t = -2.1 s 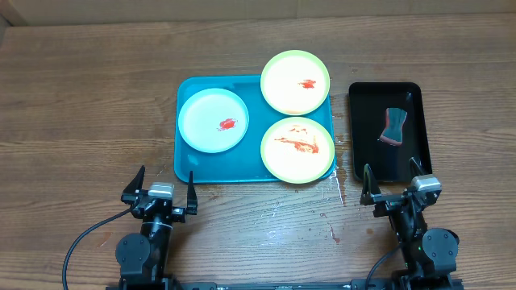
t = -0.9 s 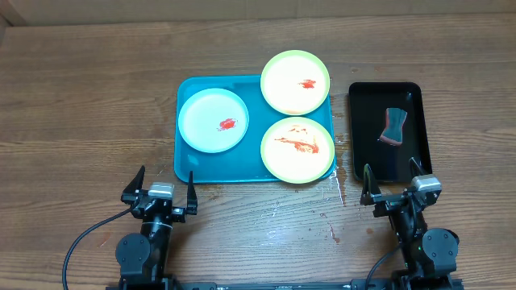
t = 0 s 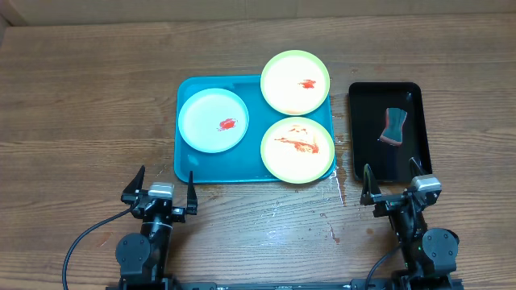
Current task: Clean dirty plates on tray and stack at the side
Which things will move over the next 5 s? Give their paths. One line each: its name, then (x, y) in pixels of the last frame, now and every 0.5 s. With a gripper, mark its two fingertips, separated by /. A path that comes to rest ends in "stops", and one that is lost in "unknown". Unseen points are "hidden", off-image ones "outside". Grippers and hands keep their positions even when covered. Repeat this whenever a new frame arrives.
robot's left gripper: (145, 168)/(189, 172) (144, 167)/(188, 171) (142, 159)/(190, 168) (137, 128)/(186, 136) (154, 119)/(194, 119) (164, 115)/(197, 110) (176, 125)/(189, 123) (175, 129)/(186, 128) (180, 129)/(189, 128) (190, 128)/(191, 128) (191, 125)/(191, 125)
robot's right gripper: (366, 166)/(409, 160) (366, 166)/(409, 160) (378, 166)/(424, 161) (386, 142)/(436, 140) (369, 131)/(415, 130) (347, 138)/(387, 140) (353, 134)/(393, 141) (355, 133)/(396, 140) (355, 133)/(396, 140) (356, 133)/(395, 140) (373, 129)/(404, 140)

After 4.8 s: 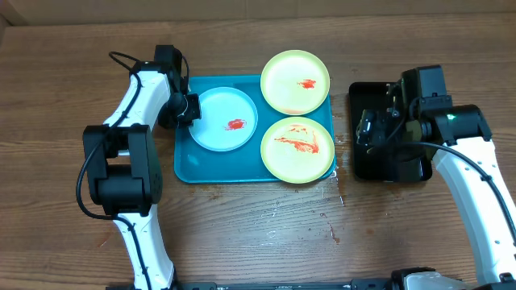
green and pink sponge: hidden (393, 126) (393, 126) (393, 126) (393, 128) (390, 132) (342, 131) (294, 129) (246, 127) (240, 131) (237, 135)
robot's left gripper: (191, 125)/(191, 125) (191, 128)/(191, 128) (191, 139)/(191, 138) (191, 141)/(191, 141) (191, 141)/(191, 141) (191, 140)/(191, 140) (193, 134)/(193, 134) (196, 133)/(196, 133) stops
robot's right gripper: (358, 133)/(393, 140) (389, 121)/(419, 131) (391, 123)/(408, 127) (395, 119)/(407, 122) (396, 125)/(397, 126) (391, 126)/(391, 126) (361, 101)/(361, 101) (256, 109)/(256, 109) (249, 120)/(249, 119) (240, 122)/(240, 122) (236, 139)/(236, 139)

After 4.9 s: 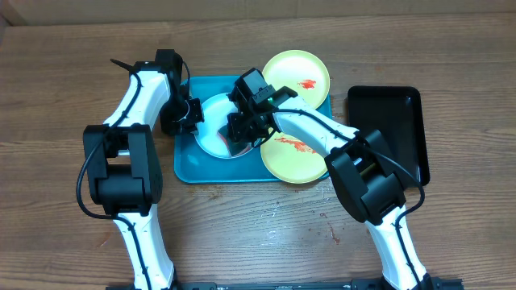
light blue plate: (227, 126) (230, 124) (230, 122) (231, 125) (230, 124) (230, 123) (233, 129) (234, 128) (230, 131) (223, 126) (216, 115)
green and pink sponge: (234, 139) (252, 115) (227, 126) (235, 139) (231, 133) (227, 127) (241, 129) (244, 119) (236, 128) (224, 136) (245, 124)
robot's left gripper: (197, 133)/(197, 133) (198, 132)/(198, 132) (197, 132)/(198, 132) (198, 132)/(198, 132) (199, 132)/(199, 131) (198, 131)/(198, 131) (201, 131)/(201, 131) (201, 131)/(201, 131) (199, 131)/(199, 130) (188, 125)/(188, 124) (179, 115)/(179, 115)
robot's right gripper: (232, 141)/(232, 141) (254, 107)/(254, 107) (224, 124)/(224, 124) (238, 136)/(238, 136) (253, 104)/(253, 104) (227, 123)/(227, 123) (247, 129)/(247, 129) (251, 102)/(251, 102) (238, 128)/(238, 128) (209, 148)/(209, 148) (250, 88)/(250, 88)

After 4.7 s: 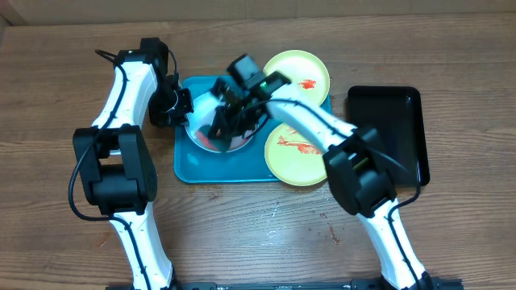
light blue plate: (220, 122) (213, 111) (206, 101) (195, 81) (192, 75) (196, 84) (167, 97) (132, 117) (130, 127) stops
green and pink sponge: (218, 135) (264, 116) (310, 97) (322, 99) stops
robot's left gripper: (187, 124)/(187, 124) (166, 107)/(166, 107) (171, 96)/(171, 96) (177, 87)/(177, 87) (174, 80)/(174, 80) (176, 90)/(176, 90) (127, 106)/(127, 106) (98, 131)/(98, 131) (97, 144)/(98, 143) (95, 149)/(111, 137) (157, 110)/(176, 103)
robot's right gripper: (214, 134)/(214, 134) (281, 81)/(281, 81) (308, 93)/(308, 93) (323, 92)/(323, 92) stops

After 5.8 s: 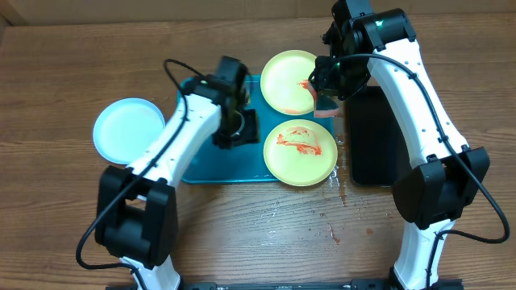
yellow plate with long smear: (301, 152) (301, 152) (301, 152) (292, 153) (279, 154) (254, 145) (245, 142) stops
robot's left gripper: (241, 143)/(260, 140) (249, 158)/(263, 155) (254, 155)/(264, 152) (261, 157)/(264, 156) (250, 160)/(250, 160) (210, 138)/(219, 138) (199, 145)/(222, 143) (203, 142)/(226, 134) (214, 176)/(228, 164) (216, 170)/(223, 163) (215, 166)/(218, 164)

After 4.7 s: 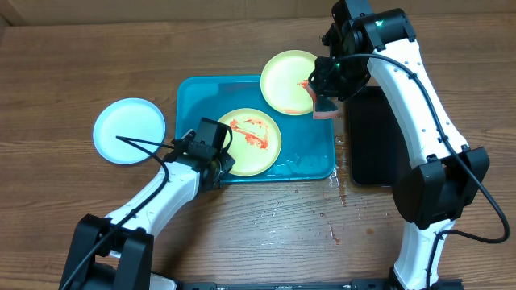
yellow plate with long smear: (245, 142) (245, 142) (243, 144) (243, 147) (244, 152) (245, 155) (245, 155) (245, 154) (244, 153) (243, 150) (243, 147)
green and pink sponge: (322, 101) (322, 101) (322, 101) (308, 109) (284, 121) (269, 133) (266, 144) (262, 152) (258, 159) (257, 155) (260, 137)
robot's left gripper: (215, 170)/(220, 164) (213, 168)/(218, 163) (216, 165)/(216, 164) (212, 151)/(212, 151) (214, 154)/(214, 154) (210, 157)/(210, 157) stops
robot's right gripper: (320, 95)/(321, 95) (320, 95)/(321, 95) (320, 95)/(321, 95) (306, 93)/(307, 93) (275, 116)/(275, 116) (264, 132)/(265, 132) (265, 142)/(265, 142) (246, 140)/(246, 140) (247, 166)/(247, 166) (255, 151)/(255, 151) (262, 128)/(262, 128)

